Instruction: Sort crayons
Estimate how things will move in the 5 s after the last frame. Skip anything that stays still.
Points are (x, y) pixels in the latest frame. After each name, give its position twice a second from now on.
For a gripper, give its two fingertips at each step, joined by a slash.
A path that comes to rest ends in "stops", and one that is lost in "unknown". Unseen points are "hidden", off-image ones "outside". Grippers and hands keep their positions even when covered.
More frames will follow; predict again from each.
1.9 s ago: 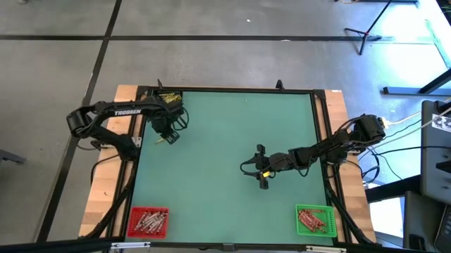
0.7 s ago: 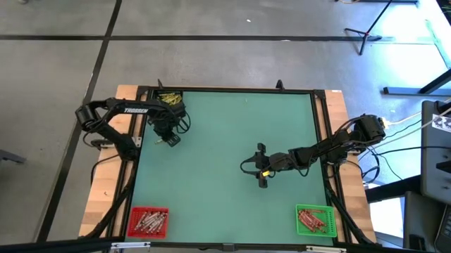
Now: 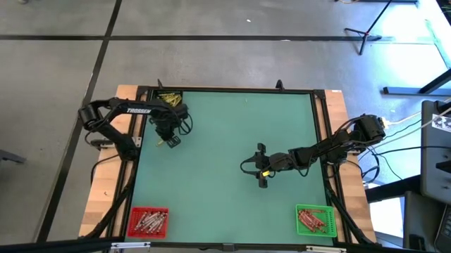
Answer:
yellow crayon: (162, 141) hidden hidden hidden hidden hidden (167, 101) stops
robot's left gripper: (166, 140)/(166, 140) (175, 126)/(176, 126) (175, 103)/(175, 103) (170, 97)/(170, 97) (169, 95)/(171, 98) (178, 98)/(181, 102) (194, 121)/(194, 126) (198, 128)/(198, 133) (197, 122)/(198, 127) (193, 126)/(193, 128) (190, 125)/(190, 128)
robot's right gripper: (243, 172)/(243, 162) (243, 172)/(243, 162) (243, 172)/(243, 162) (243, 172)/(243, 162) (243, 172)/(243, 162) (243, 171)/(243, 162) (242, 170)/(242, 161) (241, 159)/(242, 150) (245, 116)/(246, 113) (267, 115)/(267, 114) (267, 102)/(267, 102)

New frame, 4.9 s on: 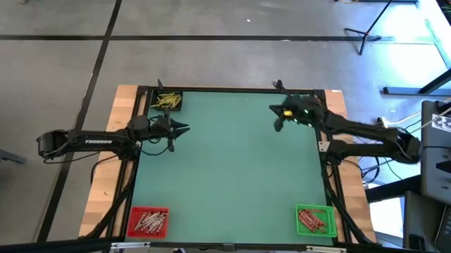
robot's left gripper: (190, 125)/(190, 128) (190, 127)/(191, 130) (190, 127)/(191, 130) (190, 127)/(191, 129) (190, 126)/(191, 129) (190, 126)/(191, 129) (190, 126)/(191, 129) (190, 125)/(190, 128) (191, 120)/(191, 123) (190, 116)/(190, 119) (189, 115)/(189, 118)
robot's right gripper: (270, 108)/(270, 108) (252, 90)/(252, 89) (244, 96)/(248, 92) (244, 100)/(248, 98) (244, 102)/(248, 100) (247, 102)/(247, 102) (246, 100)/(246, 100) (219, 91)/(220, 91) (205, 86)/(205, 86) (186, 86)/(186, 86) (178, 86)/(178, 85)

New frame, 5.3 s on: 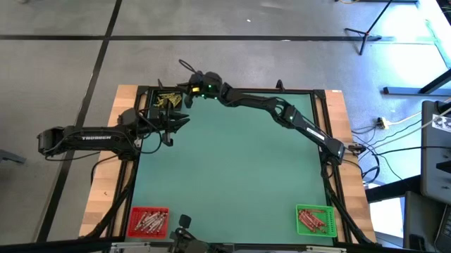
robot's left gripper: (189, 115)/(189, 119) (189, 115)/(190, 119) (189, 111)/(189, 114) (187, 102)/(192, 111) (188, 104)/(192, 114) (190, 108)/(194, 117) (189, 123)/(192, 130) (191, 129)/(193, 138) (186, 135)/(189, 143) stops
robot's right gripper: (177, 86)/(177, 86) (175, 90)/(175, 90) (183, 82)/(184, 81) (197, 93)/(197, 92) (190, 113)/(190, 113) (188, 111)/(188, 111) (186, 82)/(186, 82) (189, 81)/(190, 80) (194, 114)/(194, 114) (199, 130)/(200, 128) (208, 136)/(208, 130)

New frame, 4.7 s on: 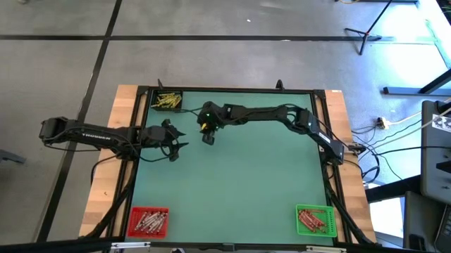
robot's left gripper: (187, 135)/(189, 143) (191, 130)/(193, 138) (198, 128)/(199, 136) (198, 130)/(199, 135) (198, 133)/(198, 133) (191, 106)/(191, 107) (170, 88)/(171, 88) (166, 86)/(169, 89) (199, 117)/(199, 122) (194, 132)/(194, 137) (187, 134)/(187, 138)
robot's right gripper: (200, 132)/(201, 127) (221, 139)/(221, 134) (231, 152)/(231, 147) (234, 154)/(233, 149) (234, 154)/(234, 149) (234, 154)/(234, 149) (234, 154)/(234, 149) (234, 154)/(234, 149) (232, 150)/(232, 145) (246, 131)/(246, 131) (262, 125)/(262, 125)

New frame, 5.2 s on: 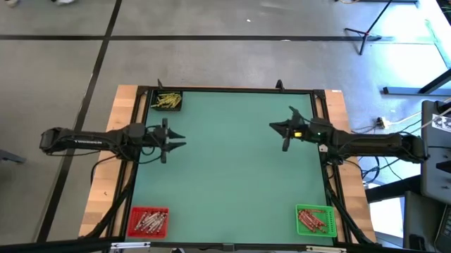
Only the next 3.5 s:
robot's right gripper: (269, 125)/(269, 125) (280, 125)/(280, 125) (283, 130)/(283, 130) stops

